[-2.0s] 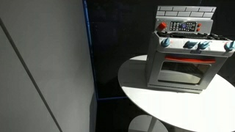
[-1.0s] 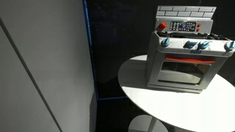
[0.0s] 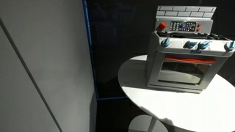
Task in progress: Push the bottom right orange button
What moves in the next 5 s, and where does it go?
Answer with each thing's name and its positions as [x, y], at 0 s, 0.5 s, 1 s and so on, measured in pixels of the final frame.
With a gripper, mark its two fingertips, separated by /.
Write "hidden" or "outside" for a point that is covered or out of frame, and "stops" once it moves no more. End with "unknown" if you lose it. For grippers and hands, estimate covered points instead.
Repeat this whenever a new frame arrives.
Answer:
black robot gripper: outside outside outside outside outside outside [227, 12]/[234, 11] [218, 16]/[234, 15] [211, 20]/[230, 20] [205, 22]/[225, 22] [204, 22]/[224, 23]

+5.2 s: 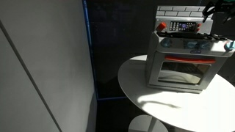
black robot gripper: [203, 22]/[224, 23] [203, 24]/[223, 25] [203, 26]/[223, 27] [202, 28]/[221, 29] [201, 29]/[221, 30] [201, 29]/[221, 30] [200, 29]/[220, 30] [199, 30]/[219, 30] stops

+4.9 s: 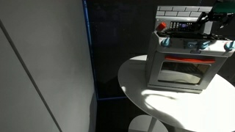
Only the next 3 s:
black robot gripper: [198, 30]/[217, 30] [198, 30]/[217, 30] [198, 29]/[217, 30] [202, 25]/[222, 26] [211, 19]/[230, 20] outside outside

